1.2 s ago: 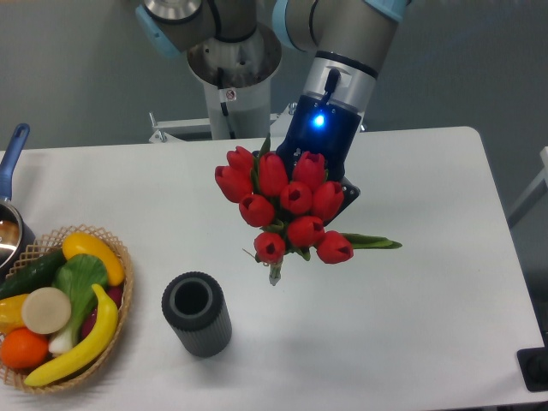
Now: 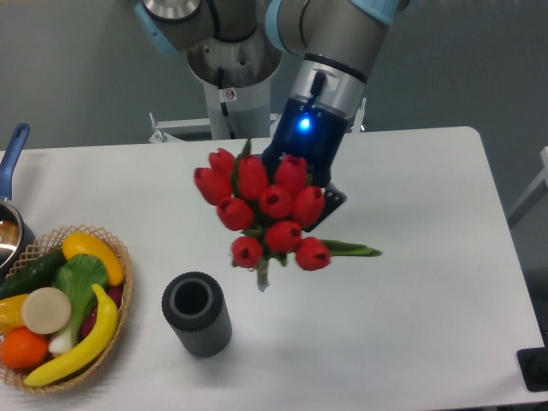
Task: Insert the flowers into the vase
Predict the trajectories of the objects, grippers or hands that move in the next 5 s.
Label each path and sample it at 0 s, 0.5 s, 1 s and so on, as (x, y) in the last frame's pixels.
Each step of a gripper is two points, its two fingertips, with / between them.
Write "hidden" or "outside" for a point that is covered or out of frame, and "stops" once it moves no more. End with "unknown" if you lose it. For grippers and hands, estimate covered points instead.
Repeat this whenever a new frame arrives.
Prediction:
red tulip bouquet: (267, 212) (228, 202) (207, 203) (203, 220) (201, 232) (199, 246) (197, 261) (194, 275) (185, 284) (184, 291) (186, 293)
gripper: (280, 254)/(253, 242) (231, 250)/(205, 233) (204, 256)/(180, 237) (208, 269)/(185, 250) (204, 275)/(182, 256) (204, 283)/(183, 264) (200, 295)/(181, 276) (199, 300)/(182, 282) (204, 304)/(180, 278) (217, 307)/(178, 264) (256, 300)/(212, 264)

